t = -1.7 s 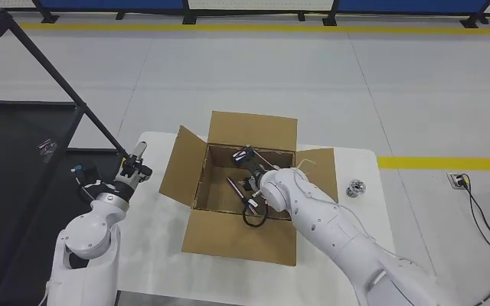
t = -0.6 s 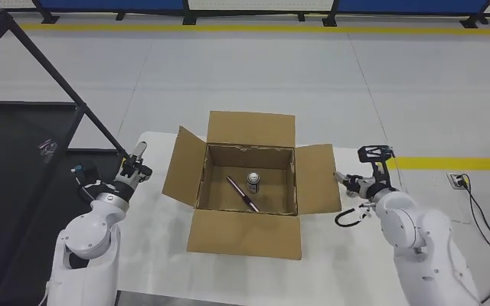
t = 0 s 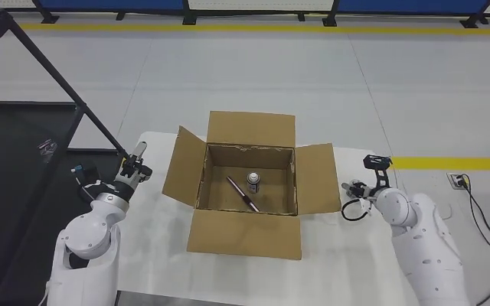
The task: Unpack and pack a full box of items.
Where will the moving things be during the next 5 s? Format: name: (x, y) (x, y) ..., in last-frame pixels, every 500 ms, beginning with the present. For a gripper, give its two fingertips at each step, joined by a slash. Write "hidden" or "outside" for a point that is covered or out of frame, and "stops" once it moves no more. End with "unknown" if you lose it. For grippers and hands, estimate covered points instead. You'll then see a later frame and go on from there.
small white wire spool: (355, 188) (346, 169) (336, 149) (316, 159) (292, 176) (269, 194) stops
robot's left gripper: (144, 170)/(143, 142) (144, 170)/(143, 142) (144, 170)/(143, 142) (144, 170)/(143, 142) (144, 170)/(143, 142) (144, 170)/(143, 142) (144, 170)/(143, 142) (144, 170)/(143, 142) (144, 170)/(143, 142) (144, 170)/(143, 142) (157, 176)/(160, 152)
robot's right gripper: (340, 184)/(378, 190) (349, 182)/(364, 185) (340, 145)/(358, 145) (265, 179)/(278, 169) (258, 194)/(269, 184) (252, 200)/(274, 181) (270, 179)/(303, 160) (318, 176)/(348, 170) (308, 189)/(326, 179) (309, 203)/(327, 185) (305, 199)/(314, 177)

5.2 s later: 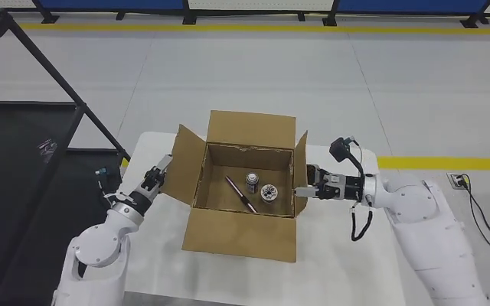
robot's left gripper: (166, 178)/(169, 155) (189, 181)/(193, 160) (203, 184)/(211, 163) (211, 189)/(223, 169) (210, 188)/(223, 168) (179, 182)/(181, 158) (175, 226)/(176, 208) (194, 235)/(195, 213) (199, 226)/(193, 200) (200, 213)/(189, 183) (199, 201)/(186, 169)
robot's right gripper: (295, 193)/(304, 172) (273, 171)/(292, 162) (266, 174)/(281, 167) (261, 185)/(276, 170) (260, 184)/(275, 169) (268, 160)/(284, 154) (277, 152)/(292, 150) (292, 130)/(307, 141) (290, 124)/(303, 141) (287, 119)/(295, 137) (296, 117)/(297, 132)

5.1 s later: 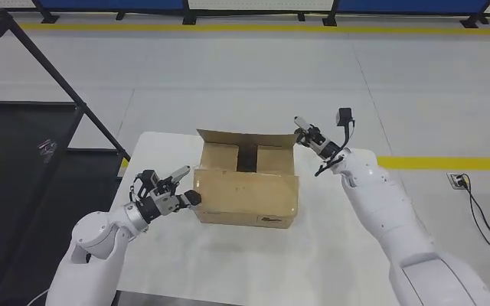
clear tape strip: (176, 172) (176, 172) (176, 172) (176, 172) (176, 172) (176, 172) (176, 172) (176, 172) (175, 170) (171, 163) (167, 154)
robot's left gripper: (199, 198)/(187, 166) (201, 191)/(189, 161) (202, 186)/(193, 157) (203, 181)/(196, 154) (186, 169)/(173, 143) (147, 167)/(127, 140) (160, 187)/(147, 158) (170, 189)/(159, 159) (178, 180)/(169, 150) (163, 159)/(144, 132) (158, 145)/(136, 119)
robot's right gripper: (296, 117)/(297, 131) (293, 127)/(289, 135) (275, 142)/(277, 156) (264, 151)/(267, 168) (263, 161)/(266, 175) stops

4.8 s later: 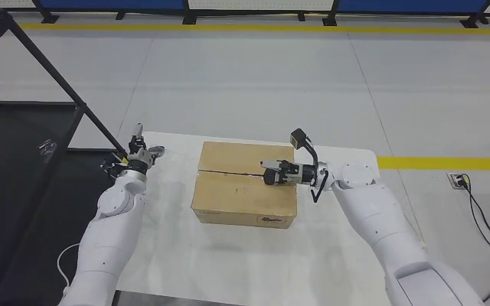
clear tape strip: (168, 157) (165, 151) (164, 146) (179, 144) (194, 144) (209, 149) (224, 155) (230, 159) (236, 163) (240, 165) (242, 166)
robot's left gripper: (159, 150)/(138, 124) (154, 139)/(129, 115) (152, 131)/(121, 110) (169, 126)/(140, 105) (194, 128)/(174, 109) (214, 134)/(201, 116) (233, 142)/(229, 125) (247, 150)/(250, 133) (260, 157)/(269, 142) (266, 160)/(278, 144) (272, 160)/(287, 145)
robot's right gripper: (262, 162)/(265, 175) (263, 159)/(265, 173) (277, 155)/(275, 171) (294, 157)/(287, 171) (312, 162)/(300, 175) (318, 162)/(305, 175) (325, 166)/(310, 180) (329, 167)/(313, 181) (335, 171)/(318, 184) (338, 173)/(320, 187) (340, 175)/(322, 188)

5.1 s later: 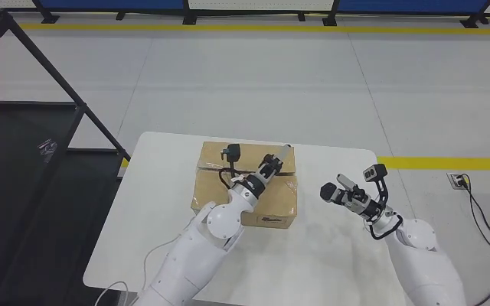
robot's left gripper: (273, 160)/(288, 146) (279, 161)/(295, 147) (285, 161)/(303, 148) (284, 144)/(296, 130) (207, 136)/(201, 125) (204, 140)/(199, 129) (201, 140)/(196, 129) (199, 141)/(194, 131) (195, 141)/(189, 131) (192, 144)/(187, 132) (203, 151)/(201, 133)
robot's right gripper: (340, 175)/(322, 188) (341, 175)/(323, 189) (345, 176)/(326, 189) (347, 180)/(328, 188) (311, 183)/(303, 192) (300, 182)/(294, 197) (298, 175)/(292, 194) (293, 171)/(289, 190) (285, 176)/(285, 176) (281, 167)/(282, 169) (284, 162)/(285, 164)

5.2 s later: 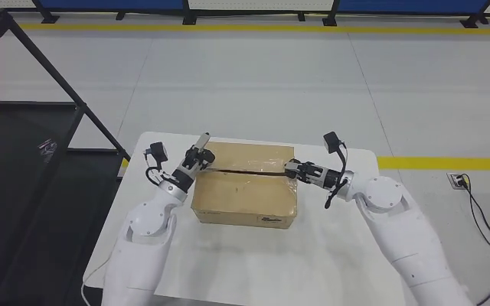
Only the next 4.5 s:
robot's left gripper: (208, 154)/(206, 134) (215, 162)/(216, 144) (218, 165)/(219, 146) (217, 165)/(218, 145) (218, 164)/(218, 145) (218, 164)/(218, 145) (219, 164)/(220, 144) (219, 162)/(219, 143) (218, 161)/(218, 142) (215, 160)/(214, 140)
robot's right gripper: (284, 163)/(285, 165) (286, 165)/(287, 167) (286, 165)/(289, 169) (286, 163)/(291, 171) (309, 151)/(309, 161) (271, 155)/(274, 162) (255, 163)/(255, 163) (262, 166)/(263, 166) (279, 165)/(279, 166) (295, 167)/(295, 167)

